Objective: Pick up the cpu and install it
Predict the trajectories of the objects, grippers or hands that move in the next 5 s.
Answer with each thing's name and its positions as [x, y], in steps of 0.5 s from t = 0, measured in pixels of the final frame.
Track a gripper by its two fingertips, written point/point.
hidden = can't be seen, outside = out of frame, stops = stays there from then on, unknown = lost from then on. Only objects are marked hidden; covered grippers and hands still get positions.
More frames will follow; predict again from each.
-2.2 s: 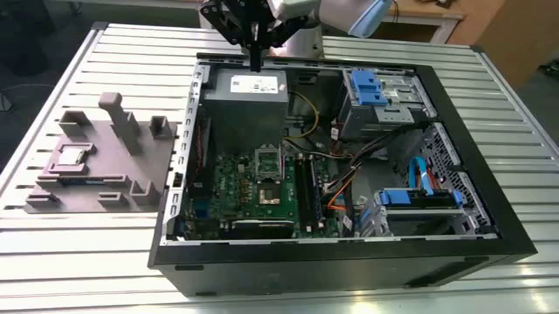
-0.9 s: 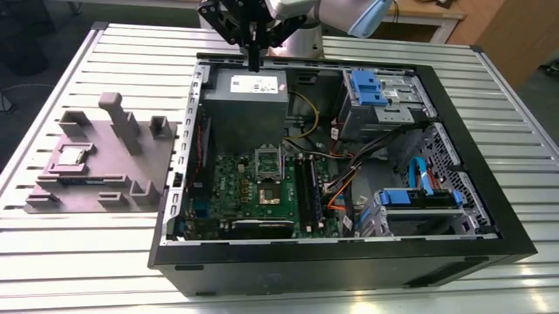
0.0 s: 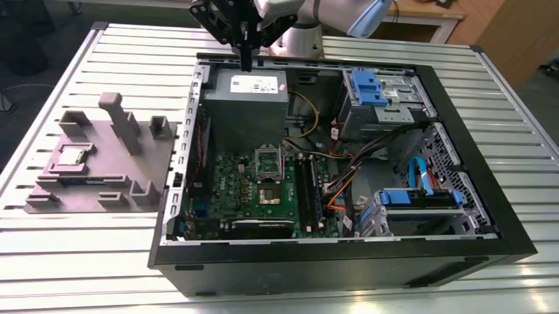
gripper: [251, 71]/[251, 71] [246, 71]/[246, 71] [245, 71]/[245, 71] [244, 71]/[244, 71] [244, 71]/[243, 71] stops

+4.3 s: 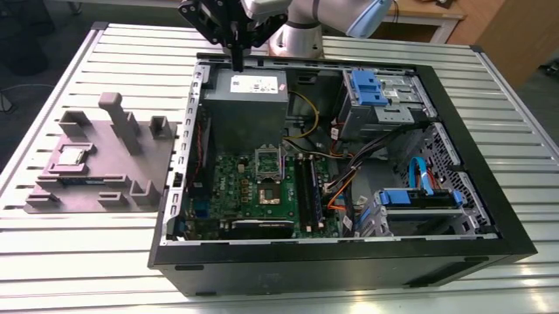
gripper: [240, 71]/[240, 71] [240, 71]/[239, 71] [238, 71]/[238, 71] [237, 71]/[237, 71] [236, 71]/[236, 71] [232, 71]/[232, 71] [231, 71]/[231, 71] stops

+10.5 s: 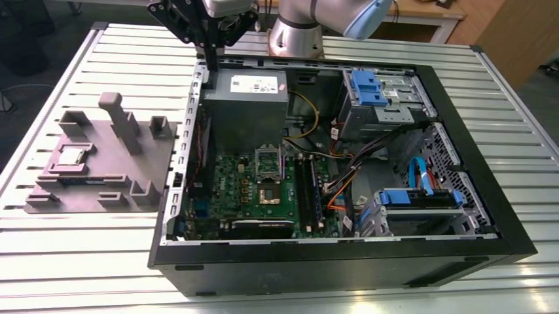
gripper: [216, 71]/[216, 71] [215, 71]/[215, 71] [214, 71]/[214, 71] [213, 71]/[213, 71] [212, 71]/[212, 71] [211, 71]/[211, 71] [210, 71]/[210, 71] [209, 71]/[208, 71] [206, 71]/[206, 71] [204, 71]/[204, 71] [202, 71]/[202, 71]

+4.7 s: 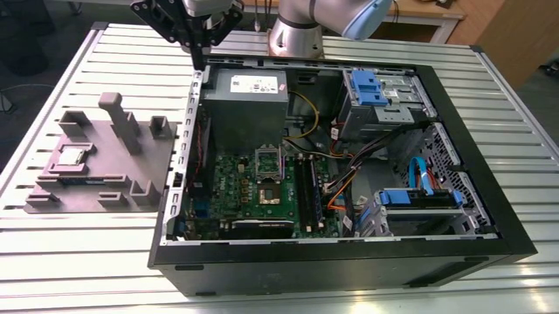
gripper: [203, 71]/[203, 71] [201, 71]/[201, 71] [200, 71]/[200, 71] [199, 71]/[199, 71] [198, 71]/[198, 71] [197, 71]/[197, 71] [193, 71]/[193, 71] stops

